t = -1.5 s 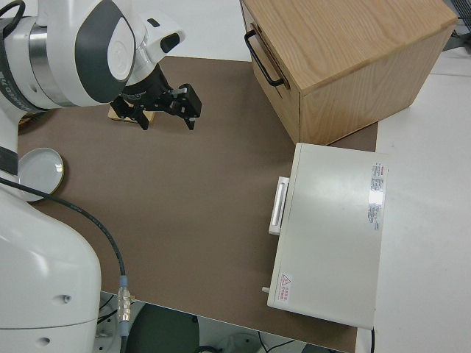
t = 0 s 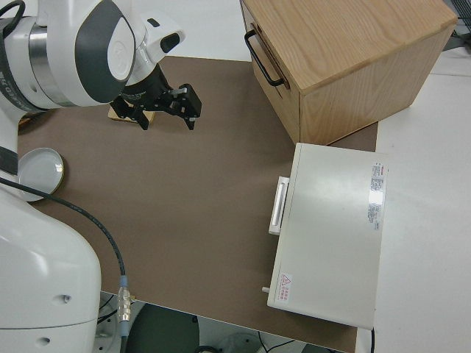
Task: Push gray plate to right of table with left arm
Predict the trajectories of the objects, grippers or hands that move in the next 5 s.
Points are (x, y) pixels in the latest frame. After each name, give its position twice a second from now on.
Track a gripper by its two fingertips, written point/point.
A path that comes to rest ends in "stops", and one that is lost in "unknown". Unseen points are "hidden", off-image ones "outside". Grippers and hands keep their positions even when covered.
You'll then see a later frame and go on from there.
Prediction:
gray plate: (39, 174) (39, 174) (39, 174) (39, 174) (39, 174) (39, 175) (42, 179) (62, 183) (94, 187) (127, 192) (158, 196)
left gripper: outside outside outside outside outside (24, 180)/(22, 184) (24, 179)/(23, 182) (43, 181)/(41, 184) (73, 186)/(71, 189) (105, 191)/(102, 195) (134, 197)/(132, 201)

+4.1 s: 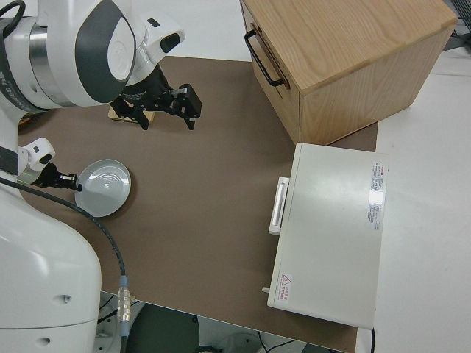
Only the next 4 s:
gray plate: (103, 188) (136, 193) (162, 197) (174, 200) (177, 201) stops
left gripper: (82, 187)/(80, 190) (113, 193)/(111, 196) (138, 198)/(136, 202) (151, 201)/(146, 205) (158, 199)/(143, 204) (147, 187)/(125, 192) (129, 173)/(104, 176) outside outside

